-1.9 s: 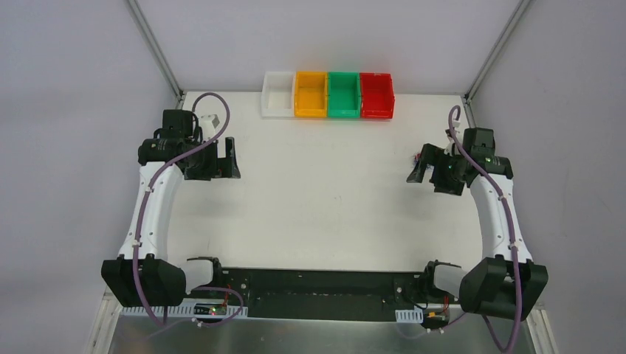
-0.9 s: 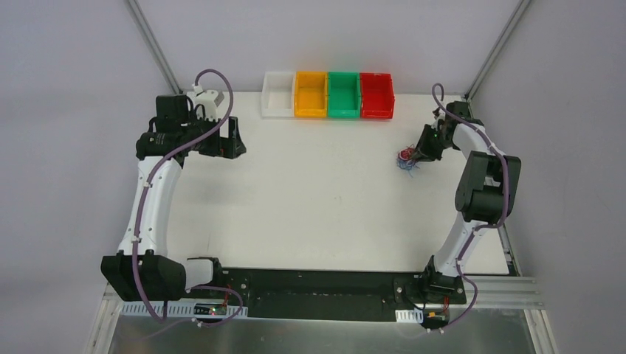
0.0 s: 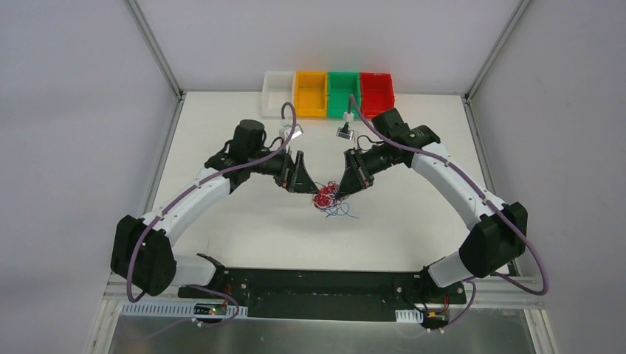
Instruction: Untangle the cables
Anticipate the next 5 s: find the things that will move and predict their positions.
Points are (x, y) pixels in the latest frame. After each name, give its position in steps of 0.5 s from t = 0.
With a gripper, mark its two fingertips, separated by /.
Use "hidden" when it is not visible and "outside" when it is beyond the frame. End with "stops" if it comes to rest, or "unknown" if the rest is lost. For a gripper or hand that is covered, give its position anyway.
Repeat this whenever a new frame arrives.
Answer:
red cable: (326, 198) (336, 185) (360, 178) (378, 178) (367, 184) (360, 206) (359, 213) (347, 198) (331, 188) (319, 191) (315, 197)
blue cable: (336, 207) (345, 198) (343, 186) (342, 186) (365, 194) (370, 203) (371, 207) (389, 195) (420, 179) (387, 173) (367, 195)
dark purple cable: (328, 196) (327, 183) (317, 174) (301, 177) (285, 176) (297, 189) (306, 194) (316, 188) (354, 174) (357, 165) (336, 166)
white cable: (327, 199) (336, 187) (354, 179) (366, 179) (365, 187) (359, 204) (360, 210) (360, 197) (355, 183) (334, 185) (340, 198)
robot's left gripper: (308, 182)/(320, 190) (316, 183)/(317, 184) (263, 165)/(264, 164) (222, 168)/(223, 167) (224, 171)/(224, 171) (263, 172)/(279, 170) (334, 203)/(347, 202) (338, 199)/(339, 199) (245, 168)/(246, 168) (252, 171)/(252, 171) (277, 174)/(291, 176)
robot's right gripper: (336, 197)/(336, 197) (342, 190)/(342, 189) (371, 180)/(371, 180) (405, 183)/(405, 183) (392, 181)/(392, 181) (367, 181)/(379, 185) (365, 202)/(377, 208) (379, 206)/(379, 206) (426, 186)/(426, 186) (390, 183)/(390, 183) (384, 183)/(394, 190)

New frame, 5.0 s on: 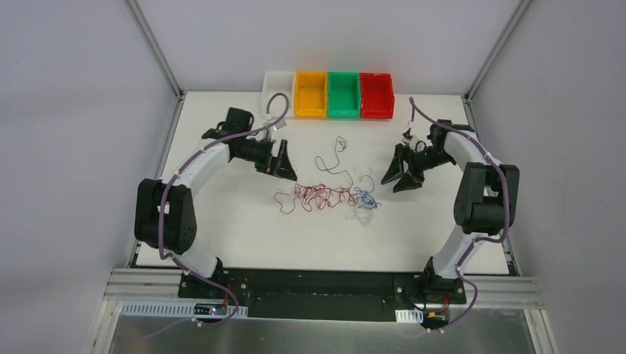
red cable: (315, 198) (315, 198) (307, 195) (288, 191) (279, 190) (288, 190) (292, 189) (270, 182) (198, 192) (225, 192) (257, 192)
blue cable: (366, 197) (366, 201) (382, 199) (414, 199) (415, 198) (378, 196) stops
dark purple cable: (335, 166) (336, 168) (339, 170) (316, 166) (294, 168) (306, 170) (307, 169) (313, 168) (315, 178) (326, 173) (337, 167)
white cable: (340, 199) (340, 199) (335, 194) (307, 183) (288, 179) (293, 182) (294, 182) (283, 179) (210, 189) (227, 188) (249, 186)
robot's left gripper: (285, 174)/(298, 177) (342, 197)/(355, 198) (346, 192)/(347, 192) (276, 153)/(277, 152) (270, 163)/(271, 163) (262, 178)/(272, 176) (278, 188)/(287, 184) (258, 179)/(259, 179) (174, 189)/(175, 188) (214, 170)/(215, 170) (224, 173)/(238, 169)
robot's right gripper: (382, 183)/(392, 190) (367, 196)/(375, 201) (379, 199)/(379, 199) (422, 198)/(422, 198) (415, 188)/(415, 188) (378, 180)/(389, 184) (312, 186)/(326, 189) (329, 187)/(329, 187) (389, 168)/(389, 168) (371, 142)/(371, 142) (372, 159)/(385, 162)

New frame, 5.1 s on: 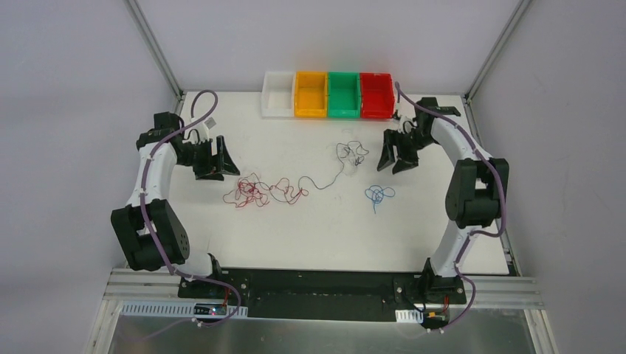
blue cable: (378, 196) (378, 196) (377, 197) (357, 177) (331, 169) (305, 168) (286, 209) (290, 223) (288, 230) (288, 228) (290, 191)
robot's left gripper: (224, 176)/(239, 172) (223, 176)/(240, 171) (220, 174)/(238, 170) (238, 166)/(255, 166) (319, 173)/(330, 188) (293, 167)/(294, 167) (253, 162)/(261, 164) (280, 205)/(289, 221) (293, 213)/(286, 238) (294, 217)/(290, 223) (290, 196)/(290, 197)
robot's right gripper: (378, 169)/(392, 172) (380, 189)/(397, 185) (383, 198)/(383, 198) (383, 161)/(383, 161) (340, 173)/(340, 173) (348, 162)/(348, 162) (373, 121)/(375, 121) (358, 165)/(363, 165) (370, 166)/(376, 166) (383, 162)/(388, 163) (391, 155)/(395, 155)

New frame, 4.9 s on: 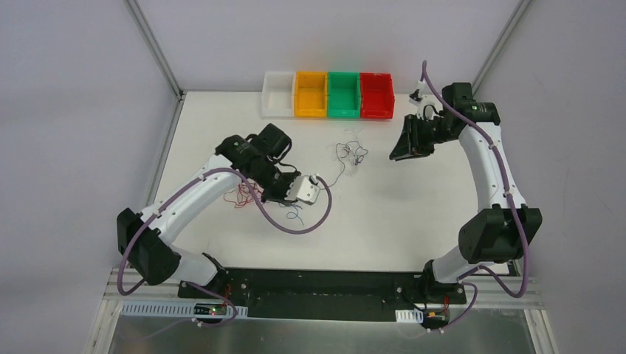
red cable: (262, 192) (262, 192) (262, 192) (262, 192) (262, 192) (262, 192) (262, 192) (271, 193) (304, 200) (338, 207) (348, 209)
blue cable: (292, 210) (278, 110) (271, 81) (280, 100) stops
dark purple cable: (338, 166) (338, 166) (338, 166) (338, 166) (338, 166) (338, 166) (338, 166) (338, 166) (344, 167) (351, 168) (354, 169)
white cable: (252, 186) (252, 186) (252, 186) (252, 186) (252, 186) (252, 186) (252, 186) (256, 188) (283, 190) (313, 192) (313, 190)
robot's left gripper: (290, 203)/(290, 205) (288, 102)/(289, 102) (267, 73)/(268, 73) (263, 70)/(280, 74) (249, 142)/(265, 140) (233, 172)/(244, 166) (235, 175)/(246, 168) (250, 179)/(252, 178) (226, 166)/(226, 166) (274, 164)/(286, 161) (320, 175)/(329, 174)
robot's right gripper: (391, 157)/(395, 158) (393, 153)/(397, 154) (393, 154)/(397, 155) (391, 152)/(396, 153) (346, 162)/(355, 160) (289, 185)/(301, 178) (253, 193)/(268, 185) (271, 198)/(271, 198) (326, 208)/(326, 208) (344, 214)/(344, 214) (347, 214)/(347, 214)

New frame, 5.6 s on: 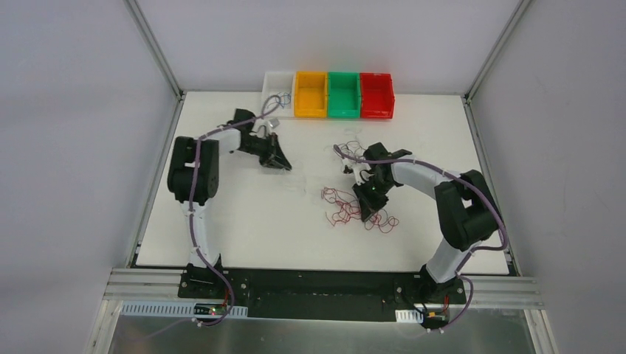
red cable: (356, 209) (366, 207) (375, 207) (384, 206) (402, 209) (378, 205) (359, 202) stops
dark purple cable: (356, 169) (362, 168) (365, 167) (369, 166) (371, 168) (367, 168) stops
white cable: (307, 186) (267, 175) (240, 172) (213, 168) (162, 147) (228, 135) (293, 136) (319, 151) (323, 151) (318, 116) (319, 83)
robot's left gripper: (291, 167)/(292, 166) (211, 136)/(211, 136) (185, 142)/(186, 141) (184, 143)/(185, 143) (156, 140)/(157, 139) (216, 114)/(216, 114) (294, 108)/(294, 108) (319, 120)/(319, 120) (319, 120)/(320, 120) (265, 103)/(278, 93) (223, 109)/(239, 95)
robot's right gripper: (364, 220)/(364, 220) (390, 218)/(390, 218) (404, 218)/(404, 218) (407, 216)/(407, 216) (420, 218)/(420, 218) (378, 191)/(384, 188) (349, 149)/(364, 139) (325, 134)/(335, 126) (324, 113)/(324, 113) (330, 90)/(330, 90) (332, 49)/(332, 49)

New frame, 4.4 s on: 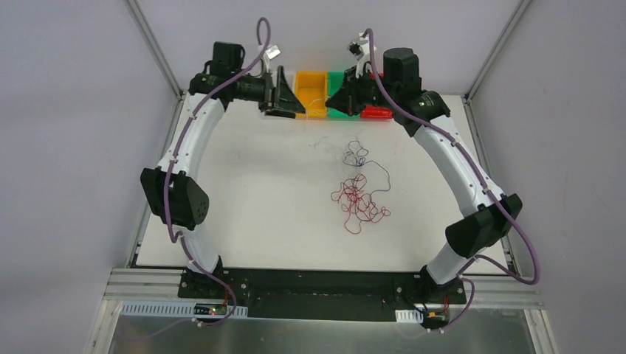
red cable: (359, 202) (359, 202) (359, 202) (359, 202) (359, 202) (359, 202) (359, 202) (359, 202) (358, 200) (353, 192) (340, 177)
white cable: (318, 125) (319, 92) (318, 71) (315, 73) (313, 79) (312, 90) (311, 96) stops
robot's left gripper: (296, 112)/(305, 108) (226, 105)/(241, 91) (215, 120)/(233, 106) (215, 124)/(232, 110) (212, 129)/(229, 114) (220, 127)/(239, 116) (251, 125)/(270, 122) (313, 168)/(325, 172) (343, 185)/(351, 189) (345, 181)/(345, 182) (290, 97)/(291, 97)
robot's right gripper: (327, 103)/(327, 103) (333, 53)/(333, 53) (329, 47)/(329, 47) (326, 36)/(326, 36) (322, 60)/(328, 60) (333, 77)/(349, 75) (358, 127)/(371, 125) (368, 167)/(381, 166) (365, 191)/(378, 194) (356, 200)/(365, 201) (363, 203)/(363, 203)

